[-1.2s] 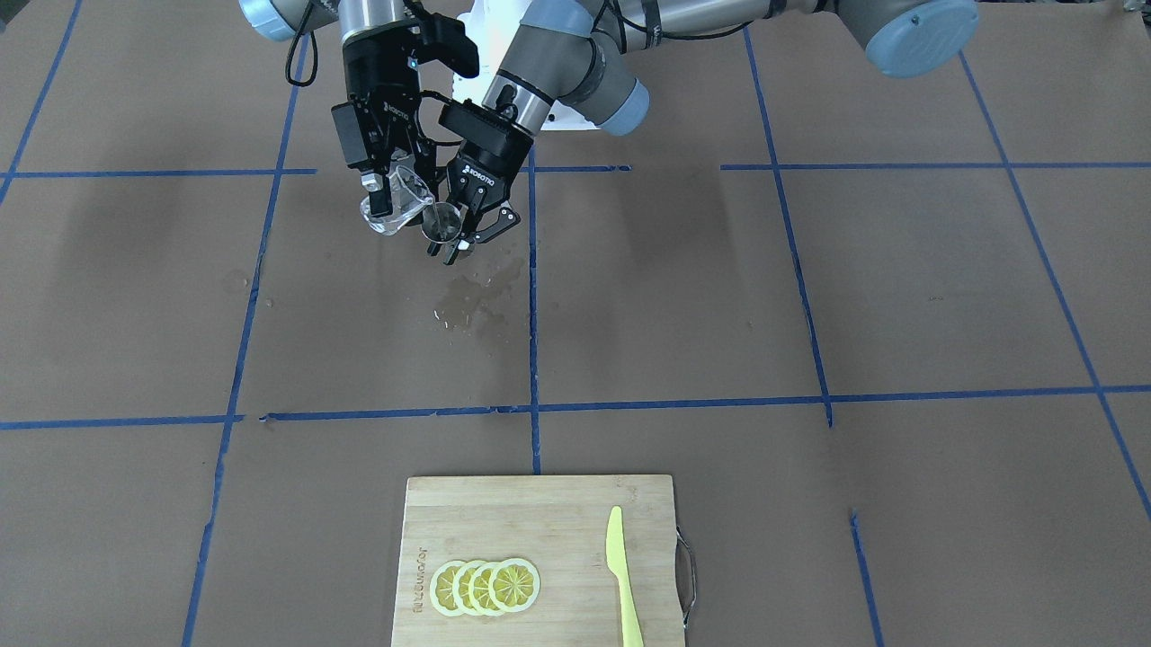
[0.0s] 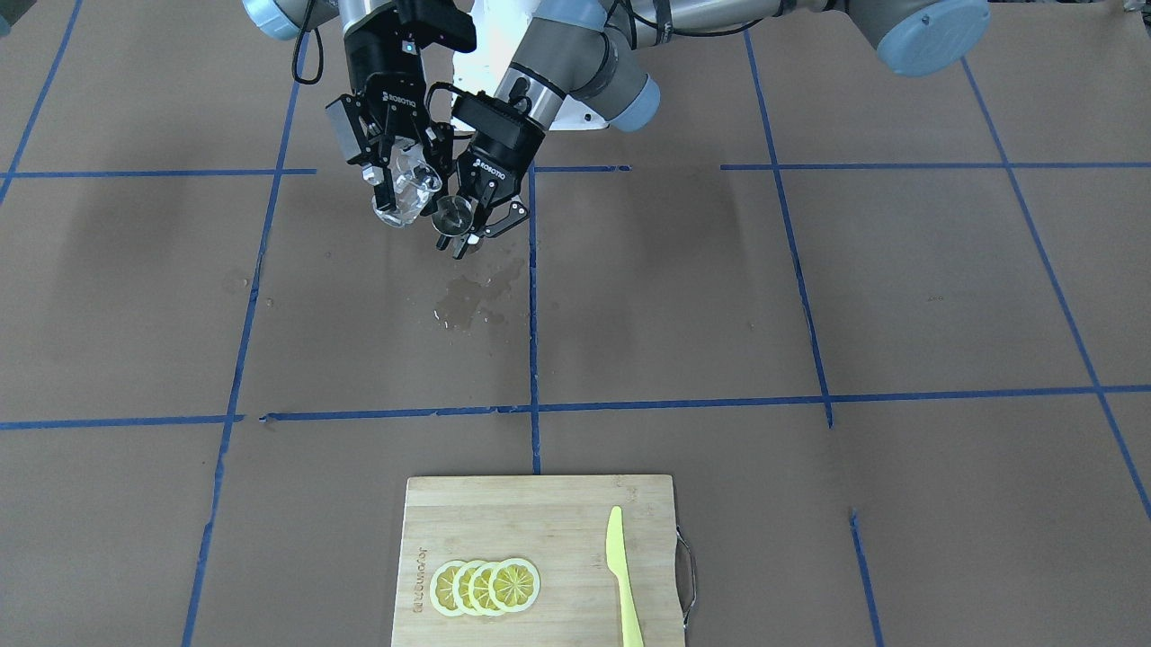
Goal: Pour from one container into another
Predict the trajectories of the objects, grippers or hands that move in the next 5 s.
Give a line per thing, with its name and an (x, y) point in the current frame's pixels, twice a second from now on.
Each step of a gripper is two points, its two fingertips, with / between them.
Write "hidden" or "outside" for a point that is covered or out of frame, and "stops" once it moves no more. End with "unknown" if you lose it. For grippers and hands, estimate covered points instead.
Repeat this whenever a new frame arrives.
clear glass cup: (406, 189) (403, 184) (379, 183) (344, 189) (282, 216) (226, 237) (182, 252) (184, 264) (191, 268) (203, 266) (215, 263)
steel jigger: (455, 223) (466, 218) (490, 214) (519, 211) (563, 217) (621, 231) (690, 248) (759, 249) (798, 250) (807, 252) (816, 253)
robot's left gripper: (453, 259)/(440, 252) (463, 255)/(450, 248) (485, 250)/(473, 242) (510, 249)/(496, 242) (551, 258)/(536, 251) (611, 273)/(596, 267) (678, 290)/(664, 285) (752, 295)/(738, 292) (799, 292)/(784, 289) (808, 294)/(793, 291) (812, 296)/(797, 293)
robot's right gripper: (430, 214)/(393, 209) (432, 207)/(388, 206) (422, 195)/(374, 198) (382, 211)/(333, 215) (320, 242)/(273, 245) (240, 269)/(192, 268) (203, 282)/(157, 278) (194, 300)/(153, 295) (229, 291)/(191, 287) (234, 276)/(197, 273) (234, 282)/(199, 278)

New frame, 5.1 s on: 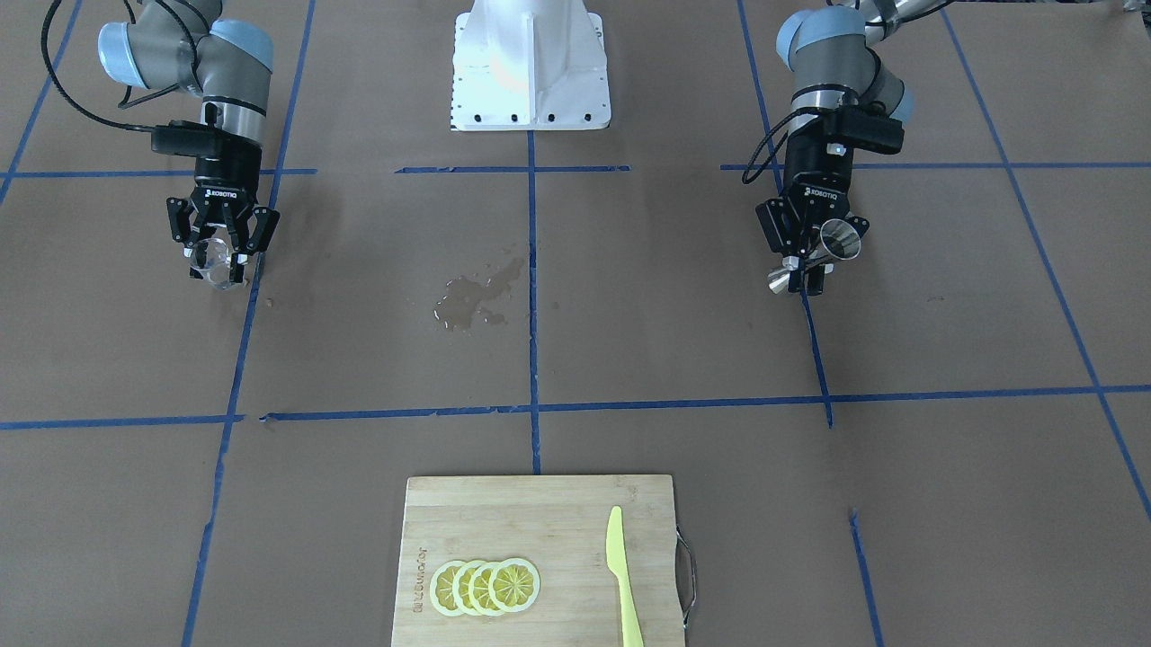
steel jigger: (818, 253) (821, 255) (822, 256) (822, 257) (822, 257) (822, 258) (822, 259) (858, 261) (895, 264) (924, 269) (930, 268)
robot's left gripper: (813, 296)/(798, 293) (814, 297)/(799, 294) (817, 299)/(802, 296) (817, 299)/(802, 296) (817, 299)/(802, 297) (815, 299)/(801, 297) (815, 300)/(800, 297) (828, 306)/(813, 304) (904, 301)/(889, 300) (941, 305)/(927, 306) (935, 305)/(922, 307)
robot's right gripper: (235, 284)/(200, 280) (236, 290)/(202, 286) (238, 291)/(202, 288) (240, 292)/(192, 287) (260, 279)/(199, 274) (259, 266)/(198, 259) (269, 218)/(205, 210) (260, 159)/(192, 151) (165, 132)/(86, 131) (122, 130)/(37, 132) (77, 136)/outside

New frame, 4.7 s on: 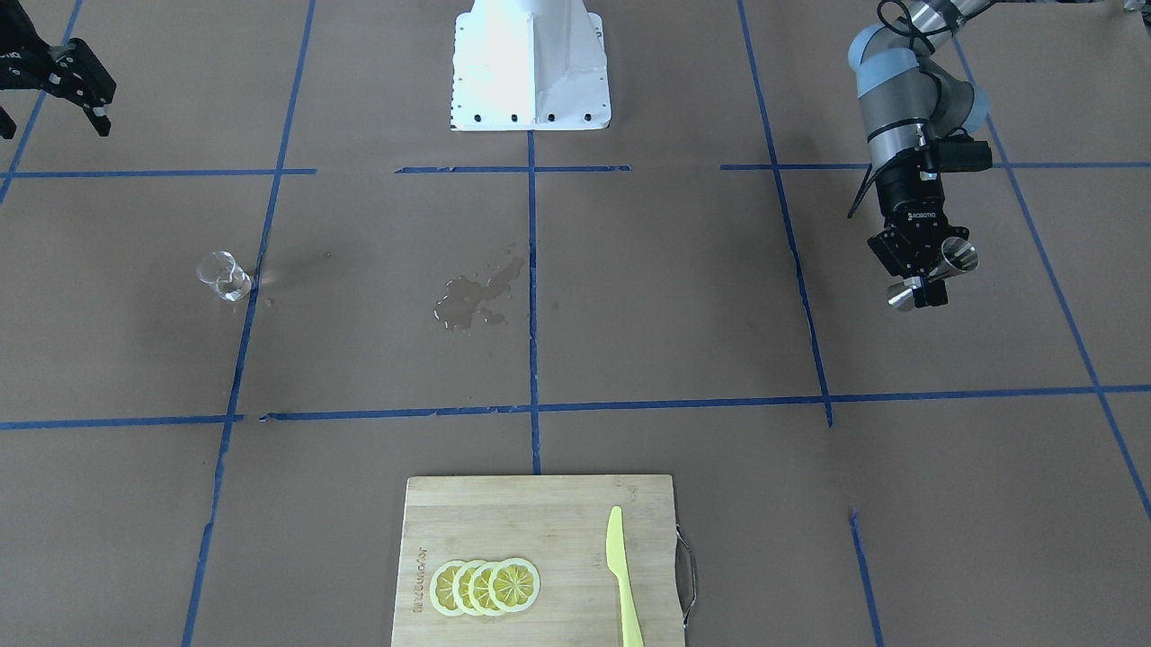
steel jigger: (937, 271) (925, 266) (910, 260) (888, 254) (873, 250) (869, 252) (862, 252) (856, 252) (849, 251) (841, 250) (839, 252)
robot's left gripper: (939, 307)/(927, 308) (932, 303)/(919, 304) (914, 295)/(901, 296) (883, 287)/(871, 287) (878, 284)/(865, 285) (876, 287)/(863, 288) (869, 289)/(856, 291) (862, 287)/(849, 288) (853, 284)/(840, 285) (846, 283)/(834, 284) (848, 282)/(827, 283)
robot's right gripper: (103, 132)/(16, 136) (62, 137)/outside (49, 142)/outside (38, 144)/outside (33, 144)/outside stops

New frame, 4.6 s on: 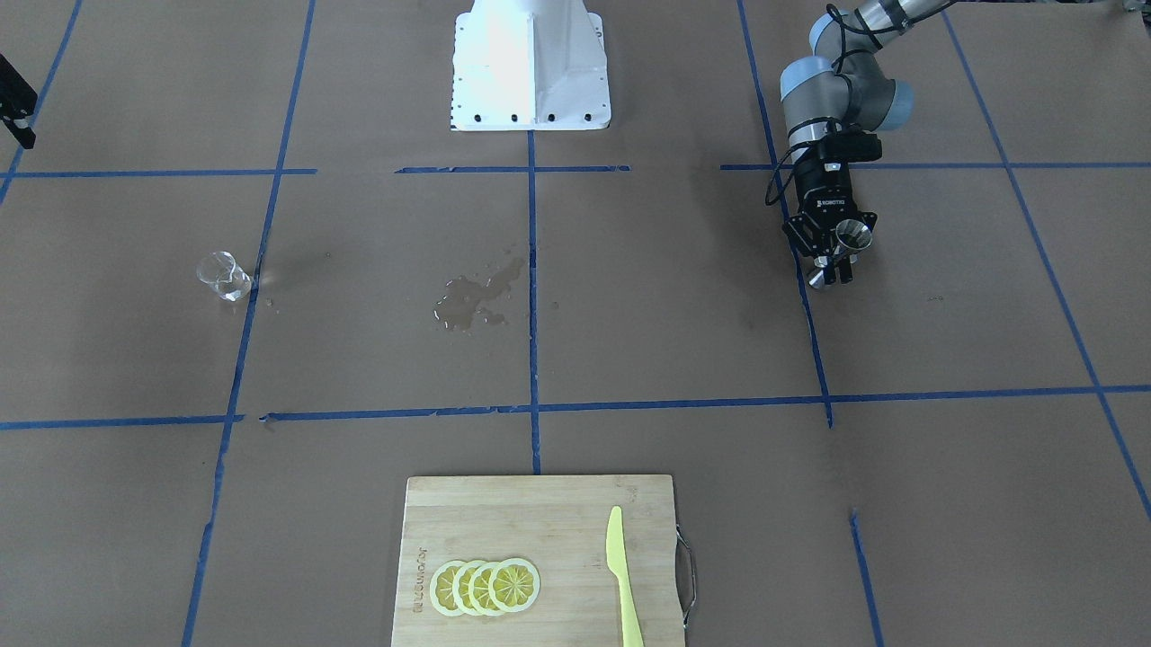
robot's left gripper: (846, 283)/(833, 284) (849, 281)/(825, 283) (859, 276)/(811, 279) (858, 273)/(800, 275) (854, 272)/(797, 273) (859, 267)/(802, 268) (864, 257)/(807, 258) (861, 248)/(804, 247) (870, 238)/(815, 234) (851, 225)/(797, 218) (834, 209)/(783, 197)

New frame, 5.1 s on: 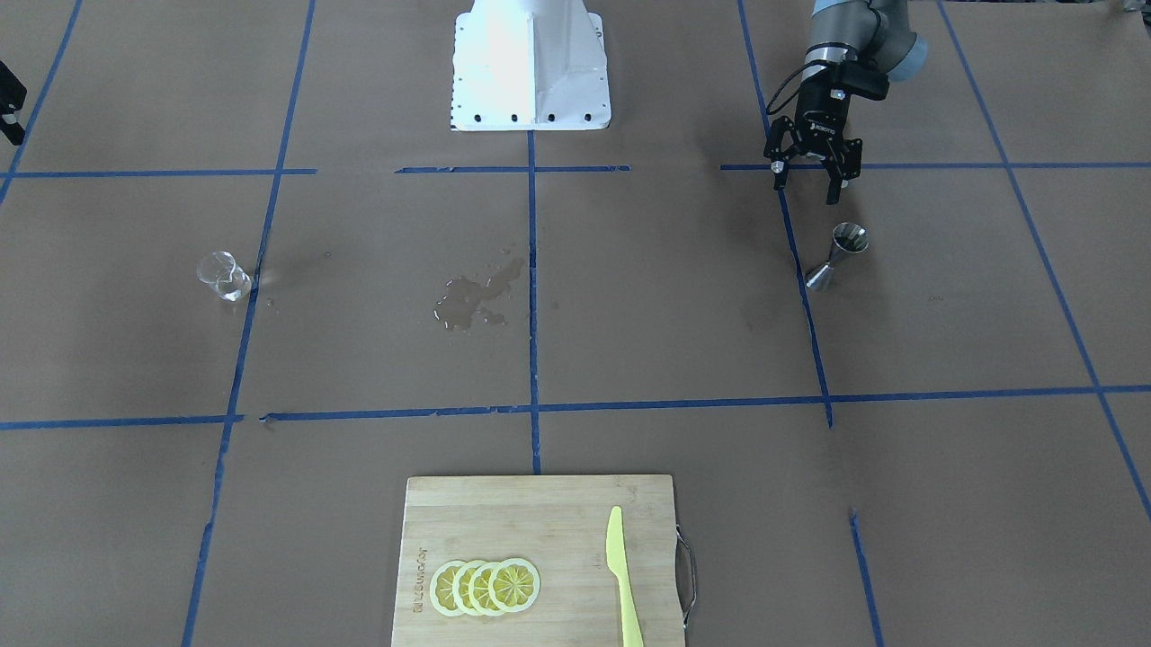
robot's left gripper: (830, 204)/(780, 190) (803, 170)/(759, 148) (788, 134)/(744, 106) (786, 108)/(738, 73) (800, 129)/(746, 90) (821, 169)/(757, 129) (865, 220)/(794, 183) (959, 261)/(885, 228) (1124, 282)/(1046, 253) outside outside
robot's right gripper: (18, 141)/outside (18, 141)/outside (18, 142)/outside (18, 144)/outside (16, 144)/outside (15, 146)/outside (2, 149)/outside outside outside outside outside

